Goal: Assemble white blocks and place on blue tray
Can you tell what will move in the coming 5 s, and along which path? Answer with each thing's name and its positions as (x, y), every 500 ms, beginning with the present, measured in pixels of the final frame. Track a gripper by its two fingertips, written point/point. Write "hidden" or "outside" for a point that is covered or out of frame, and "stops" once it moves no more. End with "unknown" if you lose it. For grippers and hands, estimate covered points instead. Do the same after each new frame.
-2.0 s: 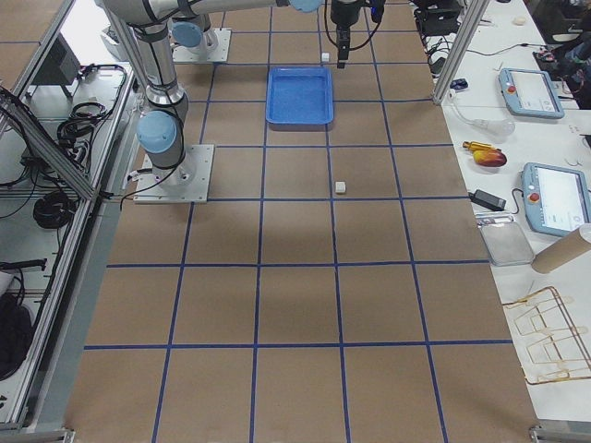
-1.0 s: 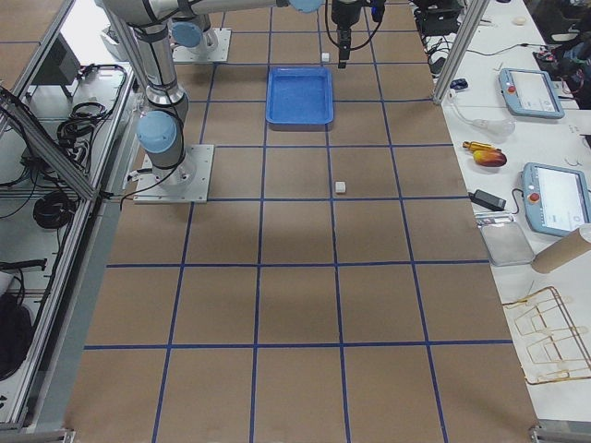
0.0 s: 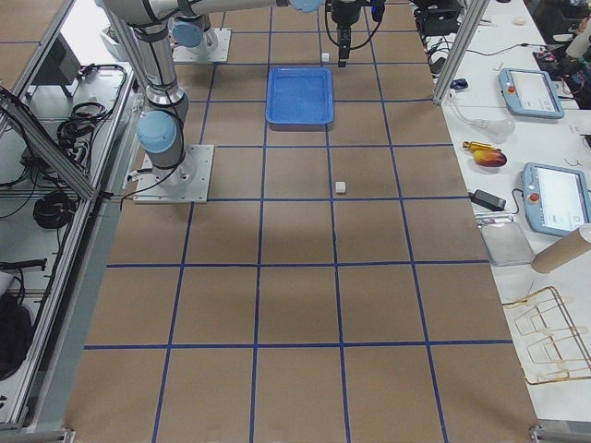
small white block: (325, 57) (325, 57) (325, 57) hidden hidden hidden (319, 74) (316, 80) (310, 92) stops
right gripper: (342, 66)/(342, 50) (343, 69)/(339, 52) (345, 76)/(332, 57) (345, 96)/(324, 77) (346, 121)/(321, 105) (348, 146)/(321, 134) (350, 172)/(321, 164) (350, 186)/(324, 180) (349, 190)/(330, 187) (348, 190)/(333, 187) (346, 185)/(335, 183)
left gripper: outside outside (326, 59)/(326, 51) (325, 60)/(325, 53) (324, 63)/(324, 57) (322, 69)/(322, 63) (320, 74)/(320, 68) (315, 83)/(315, 77) (309, 94)/(309, 89) stops

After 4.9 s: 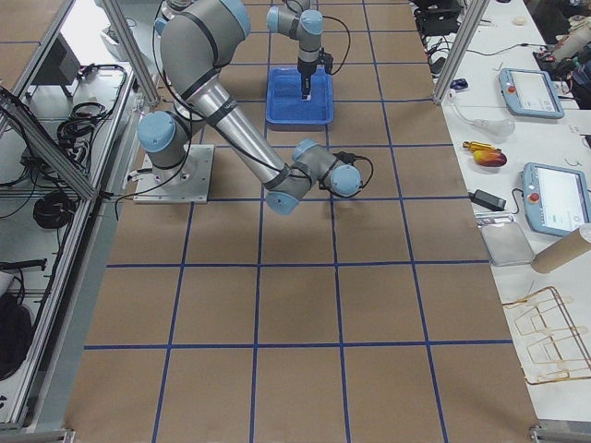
small white block: hidden hidden hidden (334, 116) (327, 102) (320, 100) (314, 99) (311, 99) stops
small white block: (306, 97) (310, 82) (315, 68) (319, 53) hidden hidden hidden hidden hidden hidden hidden
right gripper: (346, 189)/(335, 187) (344, 166)/(333, 164) (342, 142)/(331, 141) (340, 118)/(329, 117) (333, 102)/(323, 101) (326, 100)/(316, 100) (319, 99)/(309, 99) (317, 99)/(306, 99) (315, 101)/(305, 101) stops
left gripper: (305, 100)/(305, 94) (310, 85)/(310, 79) (314, 70)/(314, 64) (319, 55)/(319, 49) (315, 62)/(315, 56) (310, 75)/(310, 70) (307, 88)/(307, 82) (306, 91)/(306, 86) stops

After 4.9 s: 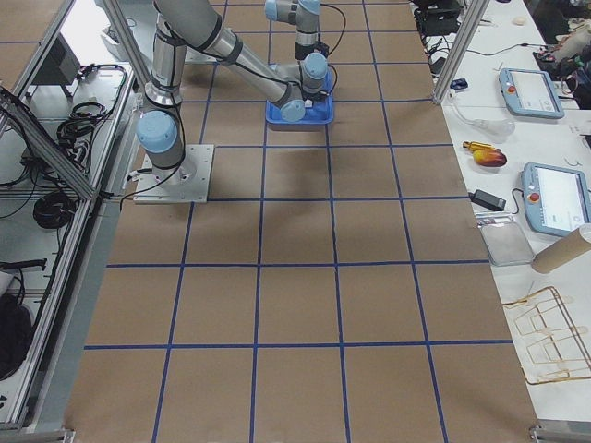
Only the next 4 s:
right gripper: (314, 103)/(304, 103) (313, 103)/(302, 103) (316, 98)/(301, 96) (319, 92)/(301, 89) (323, 85)/(303, 80) (329, 75)/(311, 65) (335, 65)/(318, 51) (339, 59)/(325, 40) (335, 62)/(328, 42)

